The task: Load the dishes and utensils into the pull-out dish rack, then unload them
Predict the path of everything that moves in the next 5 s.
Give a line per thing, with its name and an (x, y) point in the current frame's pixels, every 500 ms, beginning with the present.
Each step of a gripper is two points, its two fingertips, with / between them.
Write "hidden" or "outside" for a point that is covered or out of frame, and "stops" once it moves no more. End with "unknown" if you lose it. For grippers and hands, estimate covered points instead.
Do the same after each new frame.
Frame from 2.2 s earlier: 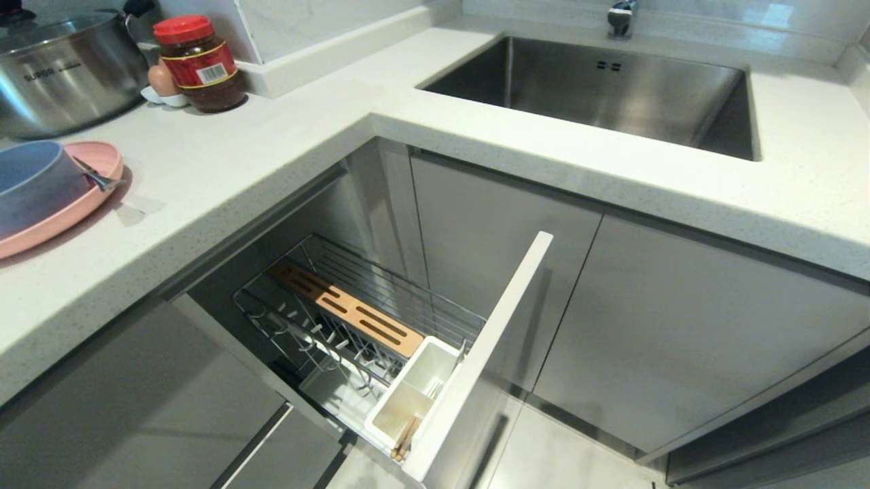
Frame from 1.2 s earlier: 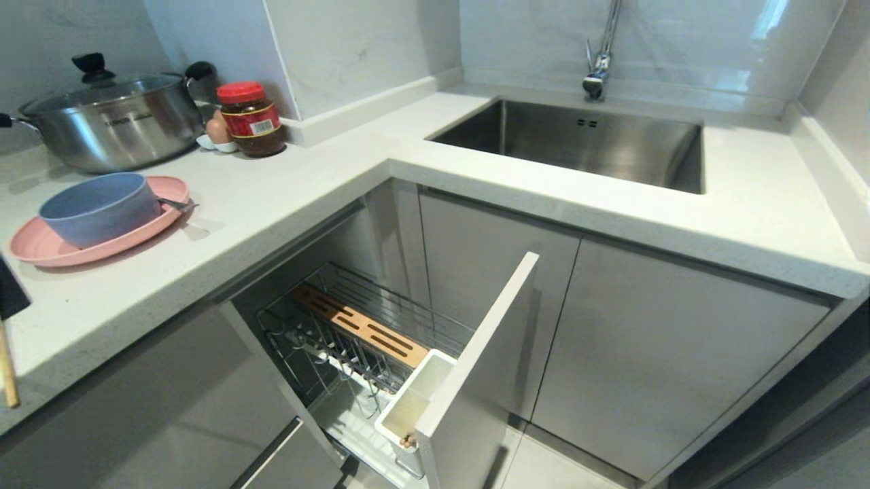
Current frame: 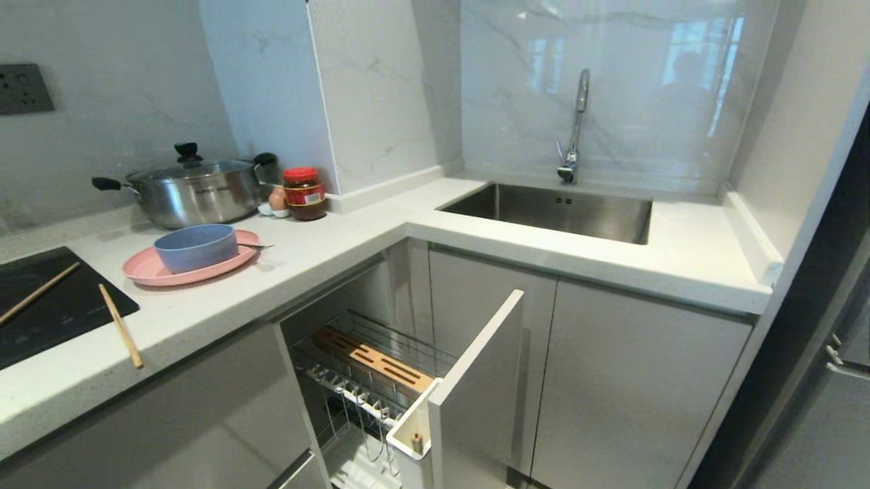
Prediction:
pull-out dish rack with gray front: (411, 402) (411, 404) (412, 405) (412, 406) (412, 406) (412, 406) (412, 406) (411, 406) (411, 405) (393, 397) (361, 384)
robot's left gripper: outside outside outside outside (109, 0)/outside (443, 235)/(444, 235) (493, 330)/(494, 330) (487, 355)/(488, 355) (483, 358)/(483, 359) (456, 344)/(457, 344) (403, 322)/(404, 322)

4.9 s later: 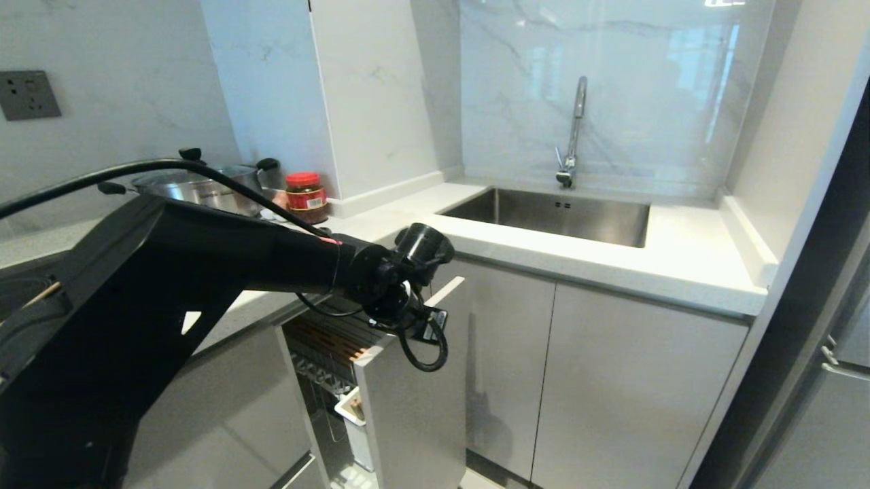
pull-out dish rack with gray front: (370, 387) (339, 374) (325, 367) stops
robot's left gripper: (416, 327)/(417, 327) (361, 306)/(362, 307) (330, 302)/(331, 302) (333, 300)/(334, 300) (345, 268)/(346, 268) (278, 184)/(279, 184) outside outside outside outside outside

